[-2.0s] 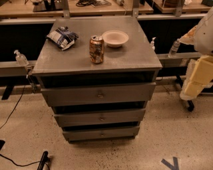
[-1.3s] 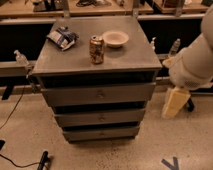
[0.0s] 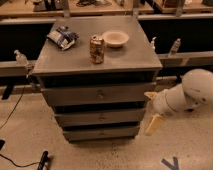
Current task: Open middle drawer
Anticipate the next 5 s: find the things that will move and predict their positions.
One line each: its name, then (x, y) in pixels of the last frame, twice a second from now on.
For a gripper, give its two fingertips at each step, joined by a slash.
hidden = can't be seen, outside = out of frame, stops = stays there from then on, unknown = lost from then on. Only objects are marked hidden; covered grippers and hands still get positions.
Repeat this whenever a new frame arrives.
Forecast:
robot gripper: (145, 94)/(147, 134) (147, 99)/(149, 138) (137, 106)/(141, 144) (123, 113)/(132, 149) (119, 114)/(126, 149) (116, 113)/(120, 146) (113, 109)/(116, 140) (110, 107)/(111, 133) (108, 115)/(109, 129) (112, 129)/(112, 135) (114, 134)/(116, 143)

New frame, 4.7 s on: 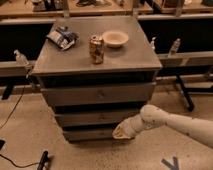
robot gripper: (113, 134)/(114, 137) (114, 129)/(117, 144) (113, 114)/(117, 146) (109, 109)/(110, 138) (107, 106)/(104, 130) (106, 108)/(104, 125) (105, 110)/(104, 120) (105, 110)/(104, 120) (105, 110)/(104, 120) (106, 108)/(105, 125) (106, 106)/(106, 130)

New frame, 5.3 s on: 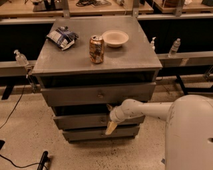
robot gripper: (107, 105)/(106, 134) (106, 107)/(106, 130) (106, 109)/(106, 127) (105, 111)/(105, 124) (105, 111)/(105, 123) (106, 111)/(106, 129) (104, 112)/(107, 141) (100, 118)/(105, 146) (99, 122)/(103, 146) (104, 114)/(109, 143) (109, 112)/(113, 136)

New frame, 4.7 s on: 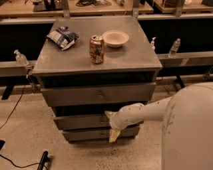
robot gripper: (105, 112)/(111, 142) (110, 111)/(114, 134) (111, 111)/(114, 131) (109, 111)/(113, 131) (109, 112)/(112, 136) (109, 117)/(112, 138) (109, 119)/(111, 139) (109, 119)/(112, 139) (110, 119)/(113, 144) (112, 113)/(115, 146) (114, 111)/(115, 138)

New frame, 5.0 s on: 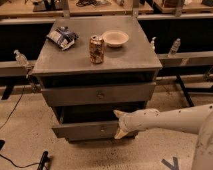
robot gripper: (114, 111)/(115, 138) (116, 114)/(116, 126) (116, 114)/(117, 116) (117, 111)/(117, 114) (116, 112)/(117, 115) (115, 115)/(115, 117) (113, 119)/(114, 121) (112, 121)/(113, 124) (111, 123)/(112, 125) (110, 122)/(111, 124) (109, 119)/(110, 121)

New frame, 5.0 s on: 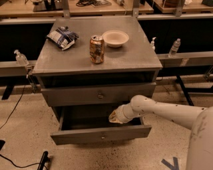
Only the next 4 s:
robot gripper: (109, 119)/(110, 121) (108, 118)/(109, 120) (107, 120)/(108, 122) (105, 123)/(106, 125) (104, 126)/(105, 129) (104, 130)/(106, 132) (105, 131)/(106, 133) (106, 131)/(107, 133) (109, 126)/(110, 129)

